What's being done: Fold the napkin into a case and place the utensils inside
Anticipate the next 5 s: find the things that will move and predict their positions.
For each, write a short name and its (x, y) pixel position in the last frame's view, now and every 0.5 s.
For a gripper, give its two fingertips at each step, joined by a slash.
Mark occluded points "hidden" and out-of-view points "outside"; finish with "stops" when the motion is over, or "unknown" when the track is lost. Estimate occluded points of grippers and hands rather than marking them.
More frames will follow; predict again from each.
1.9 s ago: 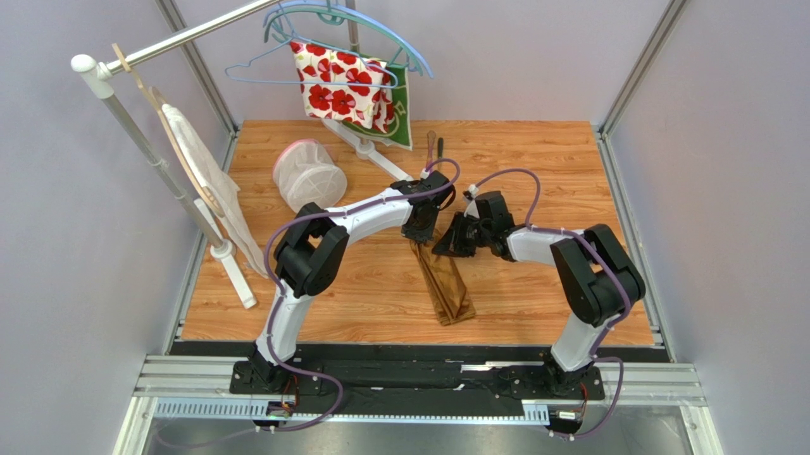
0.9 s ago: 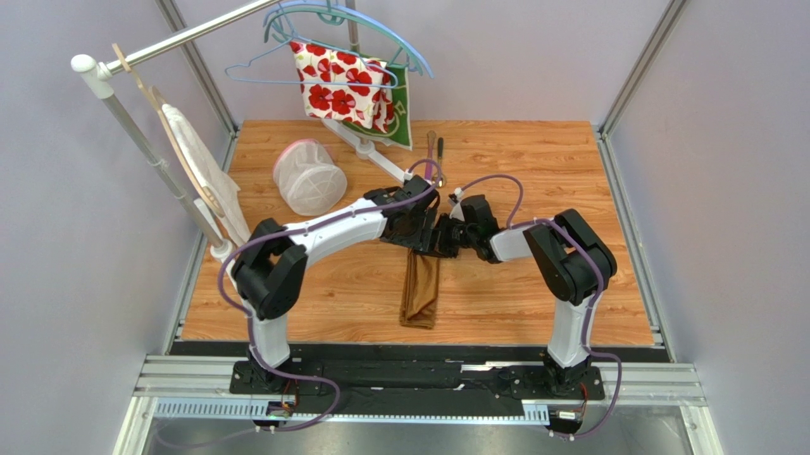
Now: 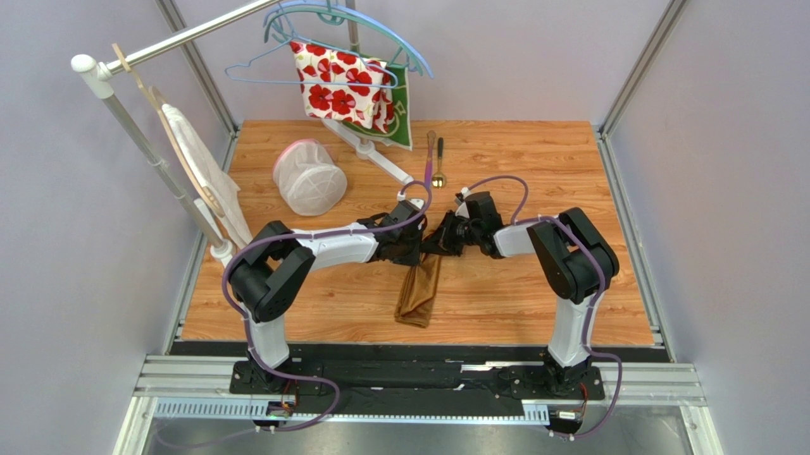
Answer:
brown napkin: (419, 282) (430, 281) (437, 281) (435, 283) (430, 284) (430, 284) (430, 284) (430, 284) (429, 285) (420, 286) (409, 258)
robot's left gripper: (417, 262)/(417, 262) (424, 264)/(424, 264) (430, 265)/(430, 265) (427, 265)/(430, 265) (404, 270)/(405, 270) (402, 263)/(409, 263) (357, 267)/(364, 265) (351, 274)/(358, 273) stops
robot's right gripper: (422, 247)/(422, 247) (434, 240)/(434, 240) (430, 241)/(430, 241) (424, 238)/(424, 238) (435, 247)/(435, 247) (437, 260)/(448, 263) (415, 277)/(437, 272) (412, 289)/(431, 282) (413, 294)/(424, 291) (415, 290)/(416, 290) (408, 251)/(408, 251)

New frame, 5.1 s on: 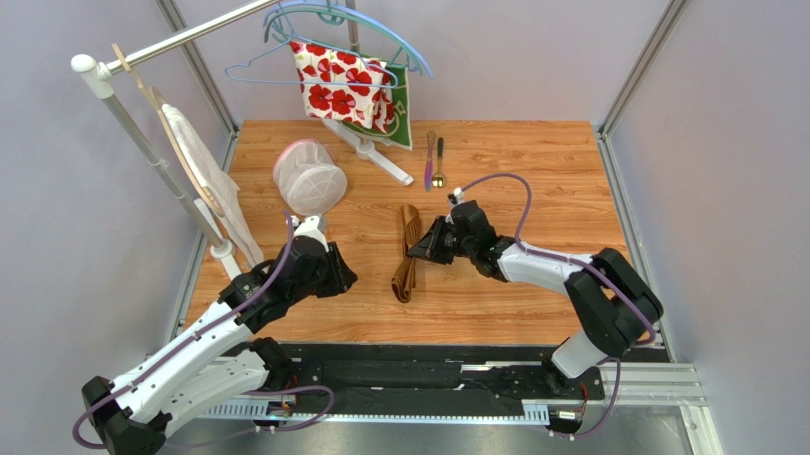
brown napkin: (408, 253) (420, 265) (438, 276) (443, 278) (443, 278) (444, 278) (447, 278) (447, 278) (447, 265) (443, 260) (441, 260)
robot's left gripper: (348, 277)/(355, 276) (355, 274)/(363, 273) (369, 271)/(377, 271) (406, 281)/(411, 281) (431, 296)/(433, 296) (432, 296)/(434, 296) (451, 307)/(455, 308) (450, 320)/(452, 321) (425, 299)/(428, 300) (392, 254)/(395, 254) (410, 255)/(412, 255)
robot's right gripper: (409, 253)/(409, 253) (420, 265)/(421, 265) (448, 281)/(449, 283) (461, 261)/(474, 271) (452, 245)/(460, 248) (442, 253)/(447, 255) (452, 251)/(458, 253) (453, 250)/(458, 252) (466, 250)/(471, 253) (469, 263)/(476, 269) (474, 247)/(481, 250)

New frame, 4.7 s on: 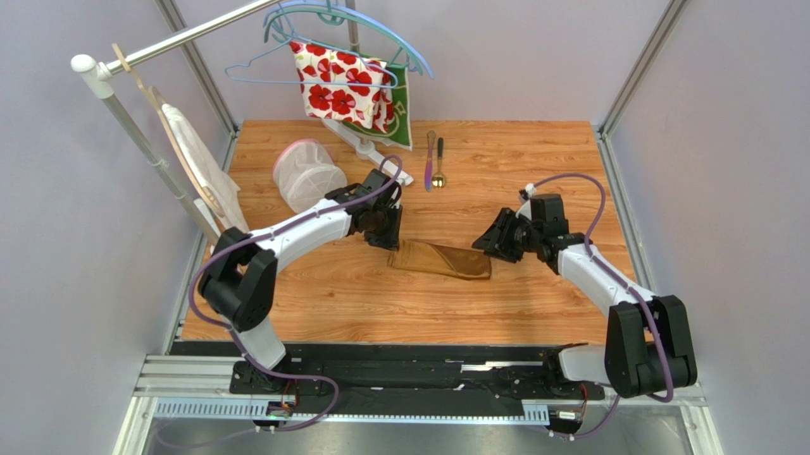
brown napkin: (439, 259) (443, 260) (444, 261) (433, 257) (426, 255) (427, 257) (424, 266) stops
gold spoon with dark handle: (439, 164) (439, 164) (439, 164) (439, 164) (439, 164) (439, 164) (439, 164) (439, 164) (439, 164) (443, 167) (450, 193)
robot's left gripper: (395, 249)/(398, 249) (414, 266)/(415, 266) (412, 253)/(413, 253) (407, 220)/(409, 221) (405, 207)/(409, 207) (420, 273)/(420, 273) (415, 275)/(416, 275) (405, 267)/(412, 267) (397, 263)/(405, 264) (395, 265)/(403, 266) (411, 242)/(422, 241)
robot's right gripper: (474, 246)/(484, 251) (474, 258)/(478, 260) (464, 288)/(467, 290) (423, 286)/(427, 288) (428, 255)/(436, 260) (434, 277)/(434, 277) (426, 304)/(427, 304) (436, 186)/(455, 191) (432, 161)/(453, 162) (445, 174)/(448, 174) (468, 193)/(469, 193)

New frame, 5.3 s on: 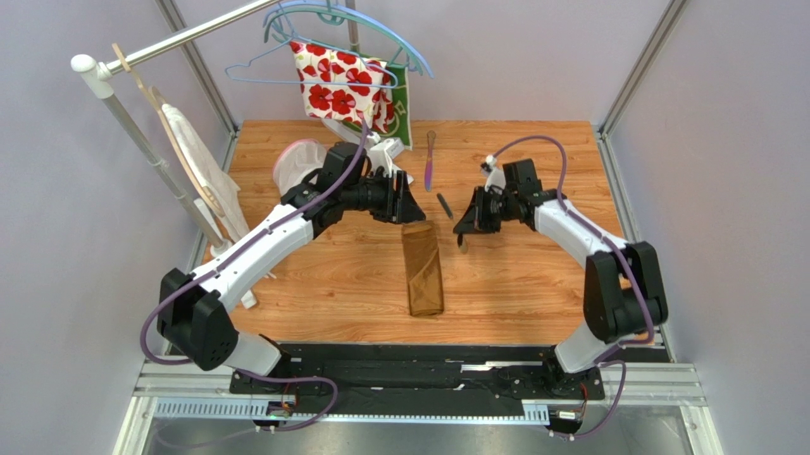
gold spoon with dark handle: (452, 221) (449, 277) (449, 293) (443, 296) (432, 277) (423, 259) (420, 245) (417, 233) (417, 233) (421, 241) (421, 257)
robot's left gripper: (415, 215)/(426, 218) (412, 251)/(416, 269) (425, 264)/(424, 283) (427, 286)/(426, 294) (425, 295)/(425, 295) (421, 270)/(421, 270) (425, 258)/(425, 258) (422, 246)/(422, 246) (423, 247)/(423, 247) (426, 254)/(426, 254) (402, 235)/(411, 243)
robot's right gripper: (455, 231)/(455, 231) (452, 284)/(452, 284) (449, 296)/(449, 296) (443, 303)/(444, 303) (454, 251)/(475, 247) (450, 234)/(467, 228) (428, 238)/(435, 236) (415, 234)/(419, 233) (416, 233)/(423, 231) (410, 228)/(412, 227) (410, 252)/(410, 252)

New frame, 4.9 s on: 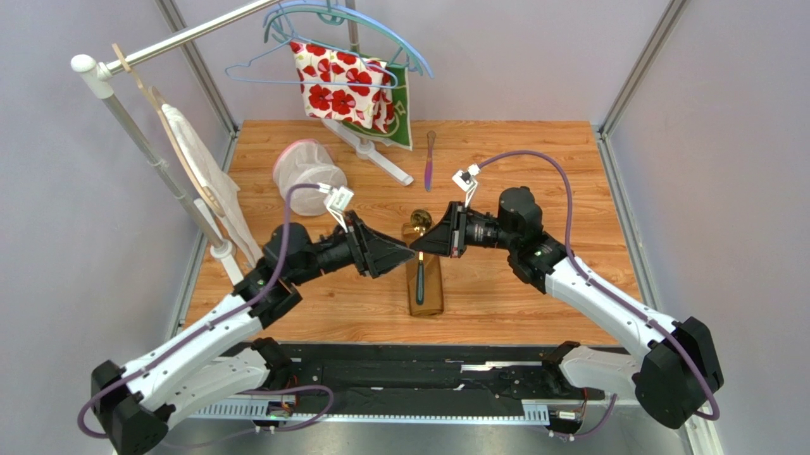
gold spoon with dark handle: (420, 255) (425, 271) (425, 272) (420, 261) (418, 241) (423, 229) (425, 230) (427, 223) (426, 222) (425, 231) (425, 249)
robot's left gripper: (406, 243)/(414, 250) (409, 243)/(415, 248) (418, 238)/(419, 239) (400, 218)/(400, 218) (411, 217)/(411, 217) (420, 199)/(420, 199) (419, 207)/(419, 207) (423, 190)/(423, 190) (422, 196)/(422, 196) (425, 204)/(425, 204) (423, 225)/(423, 225)
robot's right gripper: (409, 246)/(410, 246) (412, 262)/(413, 262) (411, 265)/(411, 265) (430, 272)/(439, 271) (432, 303)/(432, 303) (429, 303)/(429, 303) stops

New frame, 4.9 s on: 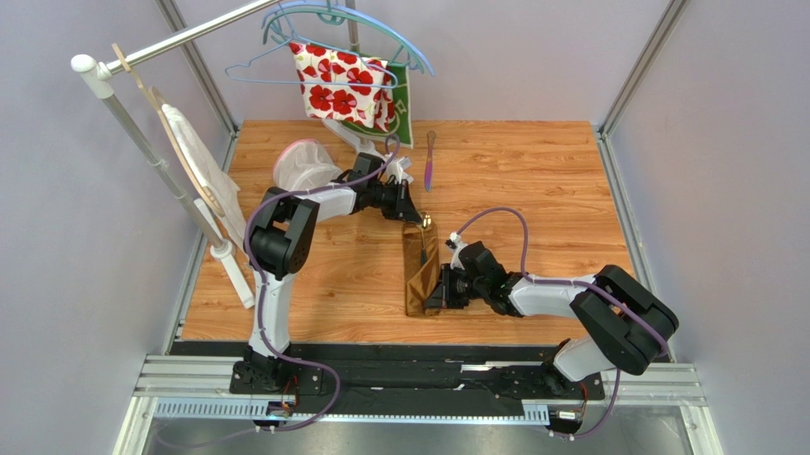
gold spoon with dark handle: (424, 248) (429, 256) (432, 263) (432, 262) (433, 266) (435, 269) stops
robot's left gripper: (423, 222)/(423, 222) (430, 232)/(430, 232) (433, 239)/(433, 239) (435, 236)/(435, 236) (437, 242)/(437, 242) (443, 246)/(443, 246) (446, 247)/(446, 247) (433, 246)/(445, 247) (419, 211)/(434, 214) (427, 176)/(433, 177) (427, 175)/(437, 174)
robot's right gripper: (424, 305)/(425, 305) (424, 305)/(424, 305) (424, 306)/(424, 306) (459, 267)/(460, 267) (464, 266)/(464, 267) (453, 260)/(453, 260) (451, 260)/(451, 260) (458, 248)/(459, 248) (451, 201)/(469, 204) (467, 196)/(487, 201) (475, 205)/(495, 211)

